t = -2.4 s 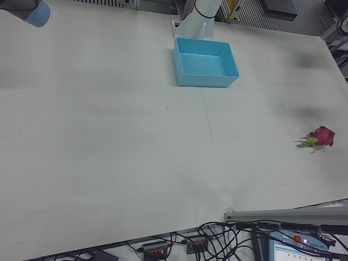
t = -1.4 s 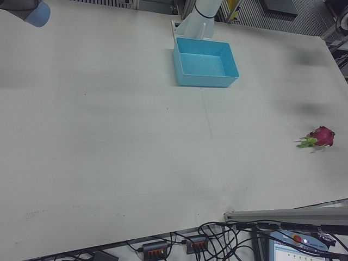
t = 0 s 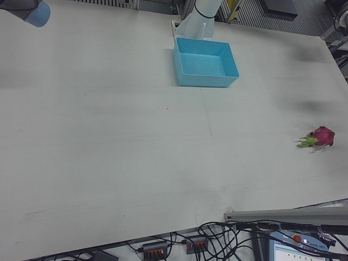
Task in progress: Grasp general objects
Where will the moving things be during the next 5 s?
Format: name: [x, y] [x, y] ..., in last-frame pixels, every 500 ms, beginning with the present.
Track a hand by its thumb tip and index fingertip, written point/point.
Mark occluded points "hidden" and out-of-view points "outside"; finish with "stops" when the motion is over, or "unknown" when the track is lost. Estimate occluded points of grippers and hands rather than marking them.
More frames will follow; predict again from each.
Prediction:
five-fingered robot hand: outside outside outside outside outside outside outside [344, 119]/[347, 133] [341, 120]/[347, 135] [335, 123]/[344, 138] [330, 124]/[343, 139]

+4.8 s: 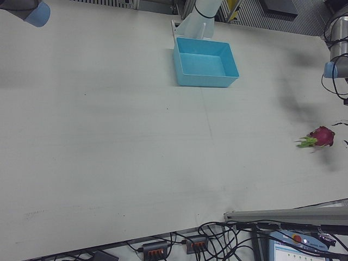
red dragon fruit with green leaves: [319, 138] [319, 138] [319, 138] [319, 138] [319, 138] [318, 137] [317, 137] [316, 136] [316, 136] [320, 134] [324, 130]
five-fingered robot hand: [331, 125]/[343, 140] [329, 124]/[342, 139] [328, 123]/[341, 139] [325, 124]/[337, 139] [322, 125]/[334, 139] [318, 125]/[330, 139] [313, 125]/[324, 139] [308, 124]/[318, 139] [307, 124]/[316, 139] [313, 121]/[321, 137] [319, 116]/[327, 133]

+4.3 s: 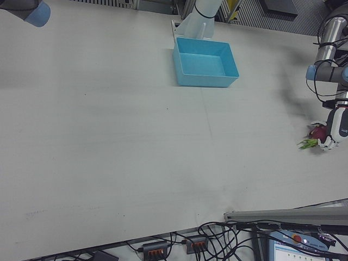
red dragon fruit with green leaves: [318, 136] [322, 132] [327, 127] [327, 122] [315, 114] [293, 99] [255, 69] [236, 55] [224, 39] [210, 44] [196, 54]
five-fingered robot hand: [311, 123]/[319, 139] [317, 118]/[325, 135] [322, 113]/[331, 130] [325, 107]/[332, 125] [315, 101]/[318, 116] [296, 88]/[294, 100] [258, 64]/[252, 69] [240, 52]/[232, 54] [227, 37]/[219, 36] [222, 32]/[214, 32] [218, 28]/[212, 30]

